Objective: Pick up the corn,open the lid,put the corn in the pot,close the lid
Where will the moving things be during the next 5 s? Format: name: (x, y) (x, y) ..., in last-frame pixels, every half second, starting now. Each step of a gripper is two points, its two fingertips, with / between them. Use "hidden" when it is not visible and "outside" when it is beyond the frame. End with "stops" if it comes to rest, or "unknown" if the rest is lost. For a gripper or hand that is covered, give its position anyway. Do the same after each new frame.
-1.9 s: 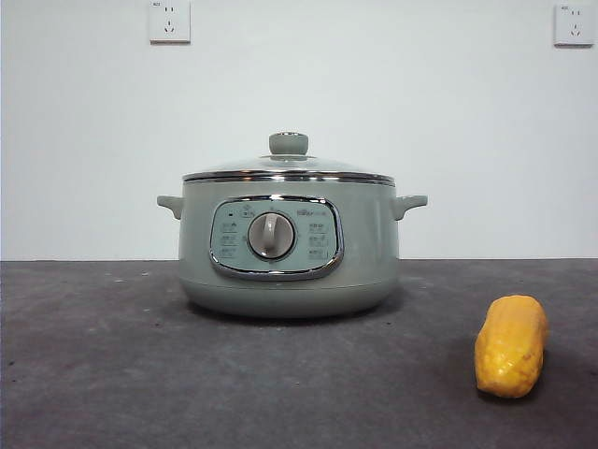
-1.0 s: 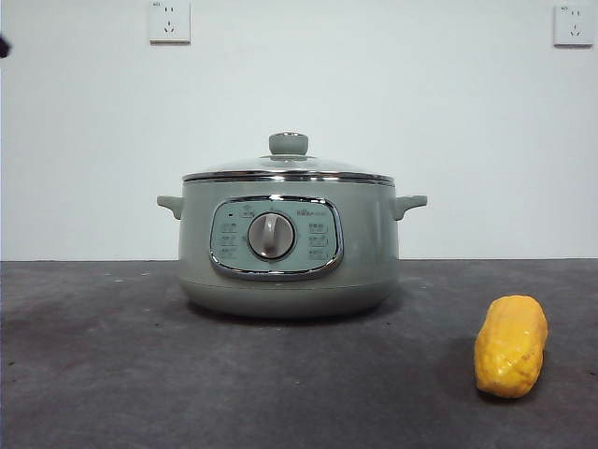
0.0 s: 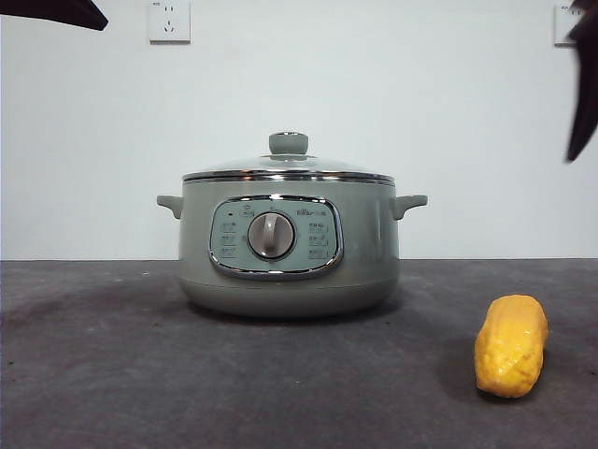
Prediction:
yellow corn cob: (511, 346) (511, 346) (513, 321) (524, 197) (555, 79) (577, 34) (582, 35) (584, 35) (572, 32) (464, 49) (340, 111)
glass pot lid with knob: (288, 164) (288, 164) (288, 164) (288, 164) (288, 164) (288, 164) (288, 164) (288, 164) (287, 162) (211, 120) (117, 96)
left gripper: (105, 27)/(117, 0) (100, 39)/(117, 0) (102, 43)/(123, 0) (124, 48)/(155, 0) (164, 79)/(212, 41) (228, 125)/(286, 103) (262, 146)/(322, 130) (270, 152)/(313, 149) (271, 152)/(310, 152) (198, 103)/(238, 105) (104, 74)/(145, 79)
right gripper: (568, 162)/(596, 201) (446, 299)/(596, 324) (462, 326)/(576, 348) (481, 211)/(562, 204) (532, 97)/(580, 78) (568, 51)/(596, 33) (577, 52)/(596, 34) (579, 52)/(596, 34) (560, 51)/(596, 33) (443, 62)/(491, 47) (318, 118)/(359, 111)

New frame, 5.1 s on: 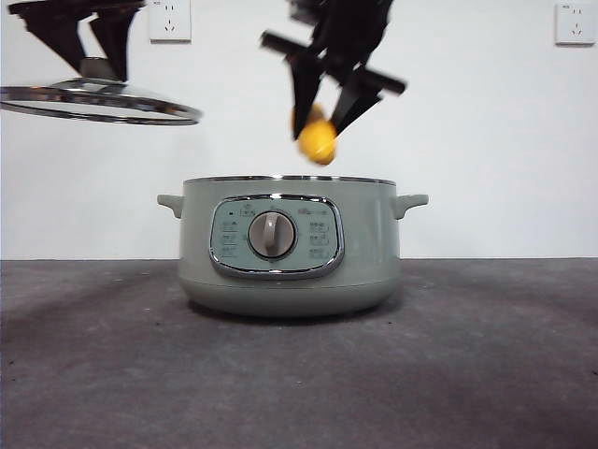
glass pot lid with knob: (96, 97) (47, 99) (52, 98) (73, 97) (141, 95) (244, 90) (273, 145) (285, 154) (287, 160) stops
left gripper: (83, 76)/(124, 81) (29, 79)/(72, 84) (36, 78)/(79, 82) (57, 76)/(100, 78) (125, 70)/(168, 71) (225, 67)/(267, 65) (257, 127)/(297, 128) (269, 140)/(308, 140) (272, 147)/(311, 148) (274, 153)/(313, 154) (271, 152)/(329, 145)
right gripper: (295, 140)/(332, 137) (264, 220)/(303, 224) (253, 238)/(311, 244) (267, 118)/(320, 122) (290, 0)/(344, 4) outside outside outside outside outside outside

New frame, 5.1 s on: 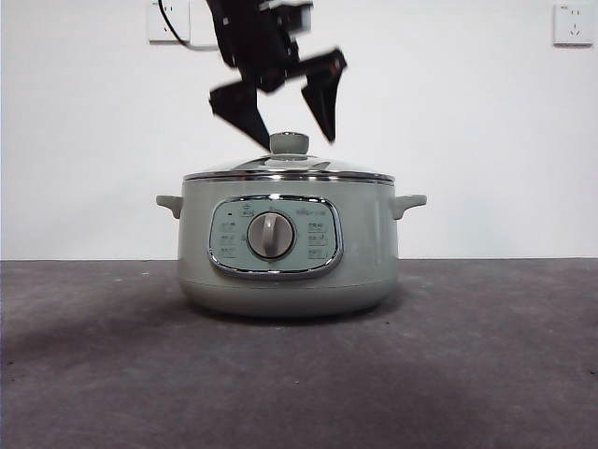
left gripper: (270, 152)/(333, 143) (170, 0)/(232, 2) outside outside outside outside outside outside outside outside outside

